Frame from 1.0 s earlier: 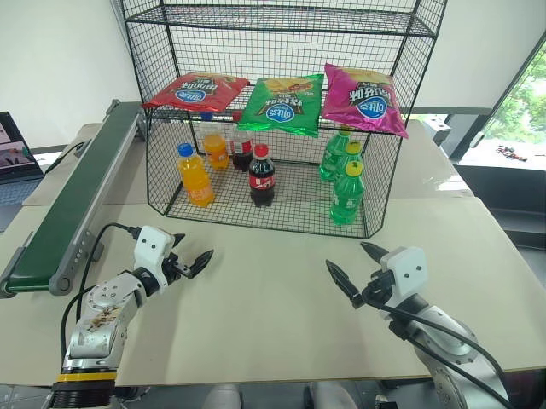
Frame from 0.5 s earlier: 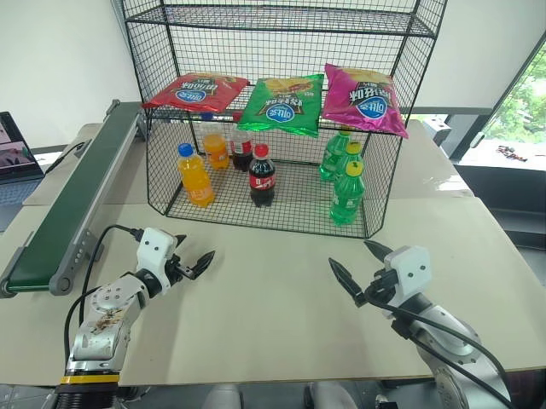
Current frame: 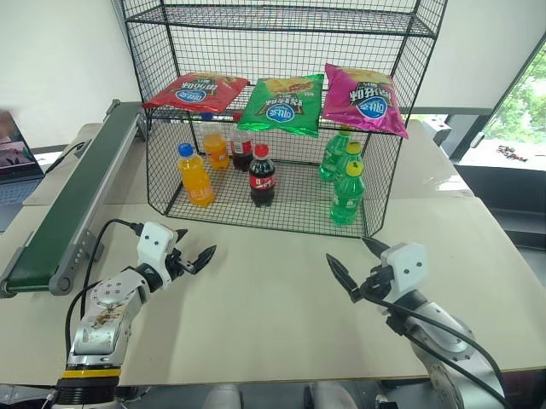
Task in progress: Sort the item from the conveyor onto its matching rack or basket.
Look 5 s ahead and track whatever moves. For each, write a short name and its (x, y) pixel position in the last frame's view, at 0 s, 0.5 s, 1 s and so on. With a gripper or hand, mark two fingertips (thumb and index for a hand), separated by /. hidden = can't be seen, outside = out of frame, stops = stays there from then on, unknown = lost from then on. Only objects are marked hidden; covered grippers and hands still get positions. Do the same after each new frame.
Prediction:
red chip bag: (197, 91) (162, 73) (92, 85) (112, 121) (96, 147) (92, 168) (74, 195) (50, 232) (34, 265) (44, 241) (115, 112)
left gripper: (189, 229)/(217, 245) (189, 228)/(218, 244) (189, 227)/(218, 243) (188, 228)/(217, 244) (144, 236)/(177, 239) (14, 256)/(20, 263) (1, 300)/(9, 310) (5, 273)/(20, 300) (9, 281)/(17, 293) (32, 247)/(35, 253) (127, 87)/(130, 94)
right gripper: (326, 253)/(361, 238) (325, 250)/(362, 235) (323, 245)/(359, 229) (321, 246)/(357, 229) (289, 233)/(317, 208) (250, 252)/(258, 209) (240, 251)/(245, 203) (239, 247)/(246, 199) (240, 244)/(249, 197) (244, 227)/(258, 185) (264, 173)/(300, 144)
human hand: outside (119, 46)/(133, 68) (67, 78)/(84, 89) (84, 127)/(91, 138) outside outside outside outside outside outside outside

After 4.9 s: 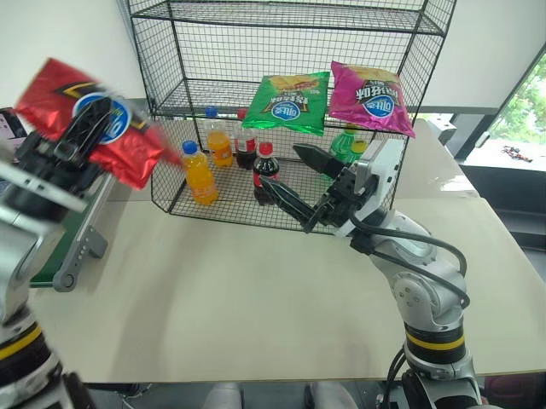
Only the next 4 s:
red chip bag: (96, 123) (192, 67) (179, 92) (189, 71) (199, 95) (221, 100) (204, 92) (202, 88) (203, 84)
left gripper: (108, 98)/(112, 105) (200, 43)/(203, 49) (177, 78)/(181, 84) (183, 41)/(187, 47) (182, 85)/(186, 90) (216, 93)/(219, 98) (196, 86)/(200, 91) (194, 79)/(196, 86) (184, 66)/(190, 98)
right gripper: (259, 176)/(293, 146) (282, 158)/(328, 135) (281, 161)/(326, 135) (276, 157)/(322, 131) (275, 156)/(321, 130) (280, 157)/(325, 134) (283, 156)/(328, 135) (285, 155)/(331, 133) (286, 158)/(333, 136)

